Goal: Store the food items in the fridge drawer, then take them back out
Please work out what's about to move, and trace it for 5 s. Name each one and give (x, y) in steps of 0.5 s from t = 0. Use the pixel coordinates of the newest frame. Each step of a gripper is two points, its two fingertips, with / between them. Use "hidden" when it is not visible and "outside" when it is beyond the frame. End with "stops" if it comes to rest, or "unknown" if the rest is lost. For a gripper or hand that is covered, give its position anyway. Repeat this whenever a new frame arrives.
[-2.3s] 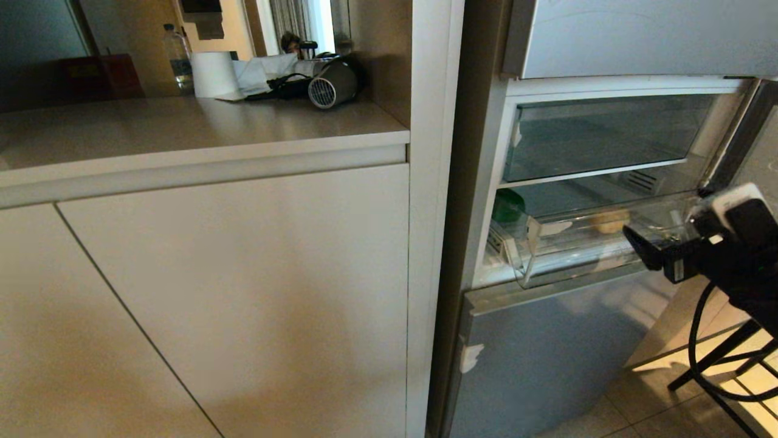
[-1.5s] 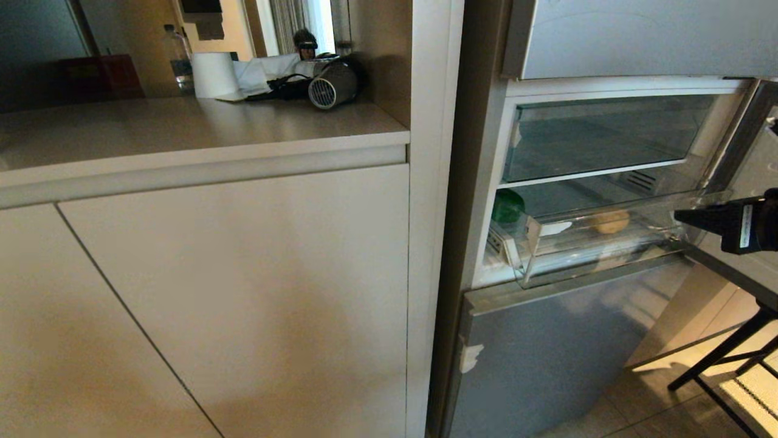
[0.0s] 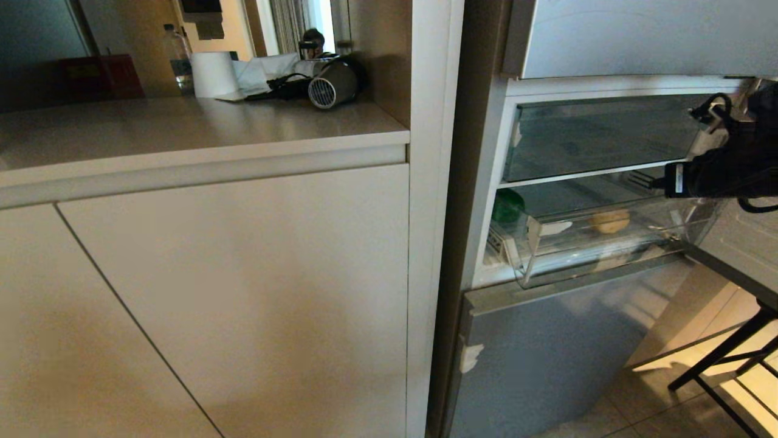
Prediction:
clear plastic fridge drawer: (596, 232) (596, 232) (598, 234) (607, 238) (616, 244) (619, 246) (624, 249) (631, 254) (634, 258) stops
green bell pepper: (506, 206) (506, 206) (508, 207) (514, 212) (522, 218) (524, 220) (529, 224) (537, 230) (541, 232) (550, 238) (548, 236)
brown potato: (609, 220) (610, 220) (613, 222) (624, 228) (637, 234) (641, 236) (648, 241) (658, 248) (664, 251) (676, 258) (670, 255)
right gripper: (648, 185)/(652, 181) (634, 189)/(638, 185) (631, 194)/(635, 191) (649, 201)/(653, 198) (677, 203)/(681, 200) (674, 209)/(678, 205) (684, 216)/(687, 213) (705, 224)/(708, 220) (706, 231)/(709, 228) (724, 240)/(727, 237) (741, 244)/(744, 241)

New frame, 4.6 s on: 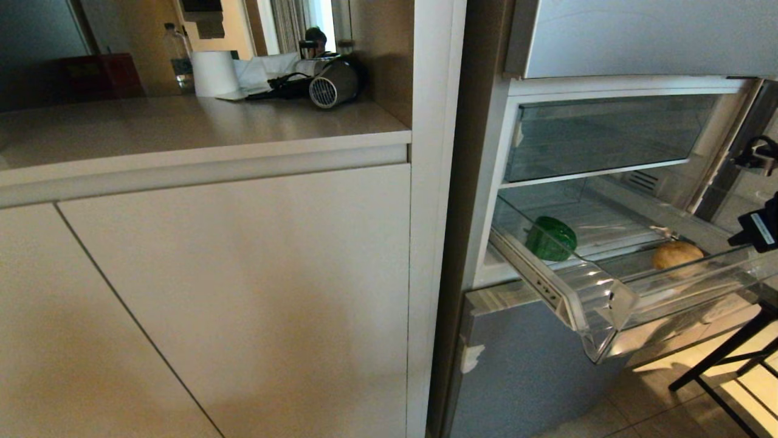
clear plastic fridge drawer: (643, 265) (637, 261) (628, 254) (623, 250) (621, 248) (621, 248) (634, 257) (642, 264) stops
green bell pepper: (552, 240) (546, 235) (536, 228) (530, 224) (529, 223) (528, 222) (541, 231) (551, 238) stops
brown potato: (678, 259) (668, 254) (655, 246) (648, 241) (645, 240) (644, 239) (664, 251) (678, 259) stops
right gripper: (728, 242)/(732, 238) (744, 245)/(747, 241) (745, 237)/(749, 233) (736, 226)/(740, 222) (725, 217)/(729, 213) (712, 211)/(716, 207) (724, 226)/(728, 222) (761, 229)/(765, 225) (763, 219)/(767, 215) (761, 228)/(764, 224) outside

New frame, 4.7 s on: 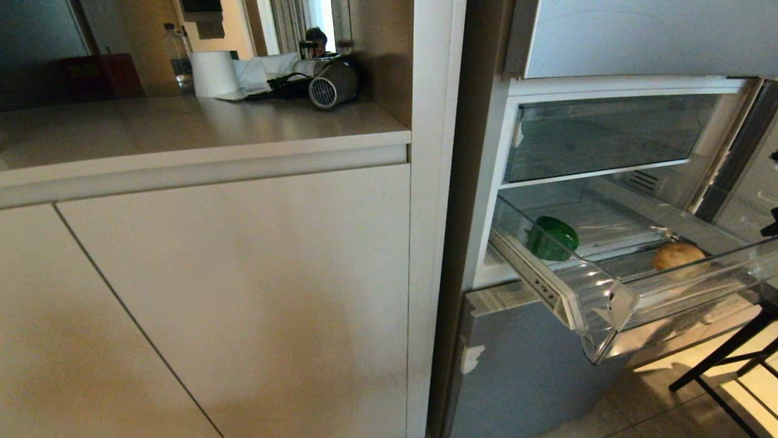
clear plastic fridge drawer: (642, 264) (642, 264) (642, 264) (642, 264) (642, 264) (642, 264) (642, 264) (639, 267) (629, 289) (618, 310) (612, 322)
green bell pepper: (552, 240) (551, 239) (551, 239) (551, 238) (551, 238) (551, 238) (551, 238) (549, 242) (542, 262) (536, 281) (532, 293)
brown potato: (680, 260) (678, 260) (677, 259) (677, 259) (677, 259) (677, 259) (677, 259) (675, 262) (662, 283) (650, 303) (643, 315)

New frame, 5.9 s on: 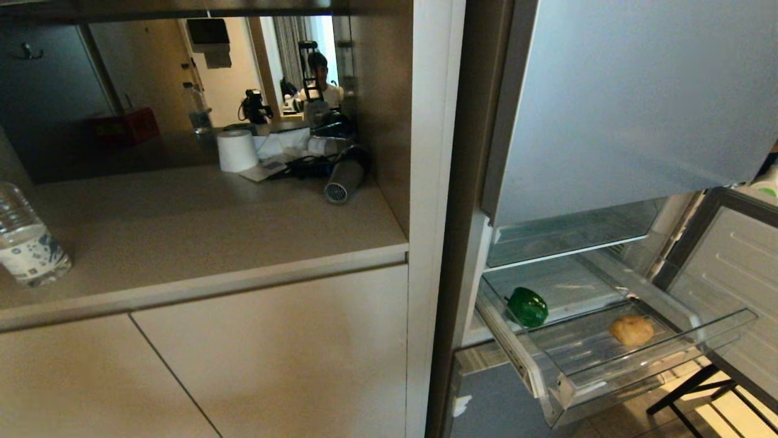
clear plastic fridge drawer: (603, 337) (601, 340) (601, 341) (609, 353) (619, 368) (628, 381) stops
green bell pepper: (526, 308) (525, 311) (525, 311) (530, 323) (536, 335) (542, 347) stops
brown potato: (632, 330) (630, 334) (630, 335) (639, 347) (650, 361) (661, 374) stops
right gripper: outside outside outside outside outside outside outside (742, 354)/(744, 350) (722, 356)/(725, 352) (694, 357)/(698, 353) (673, 355)/(677, 352)

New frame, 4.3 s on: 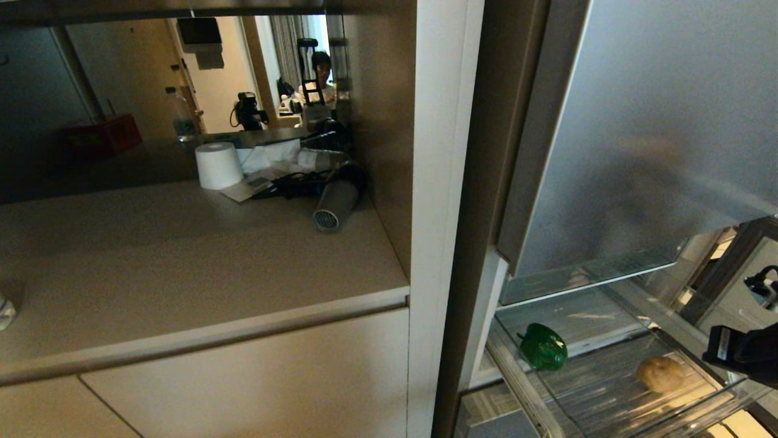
right gripper: (701, 358)/(705, 354) (680, 356)/(684, 352) (658, 354)/(663, 351) (640, 354)/(647, 350) (634, 361)/(653, 352) (630, 364)/(661, 352) (628, 362)/(671, 351) (628, 368)/(672, 355) stops

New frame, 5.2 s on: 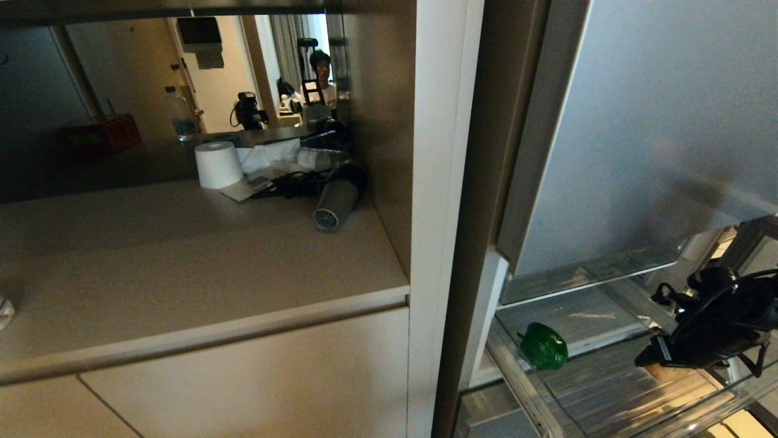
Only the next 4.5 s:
clear plastic fridge drawer: (628, 381) (628, 381) (628, 381) (628, 381) (628, 381) (630, 382) (653, 394) (684, 409) (717, 424) (729, 431)
green bell pepper: (542, 347) (542, 347) (542, 347) (542, 347) (542, 347) (544, 347) (567, 354) (602, 368) (638, 382) hidden
brown potato: (669, 364) (681, 349) (708, 355) (740, 393) (724, 405) (729, 408) (727, 416) (707, 420) (685, 423) (605, 374)
right gripper: (635, 363)/(672, 352) (645, 345)/(681, 335) (669, 354)/(708, 339) (691, 391)/(738, 375) (672, 407)/(740, 397) (677, 407)/(745, 400) (676, 416)/(742, 407) (661, 425)/(720, 405) (643, 434)/(694, 402) (563, 400)/(615, 347)

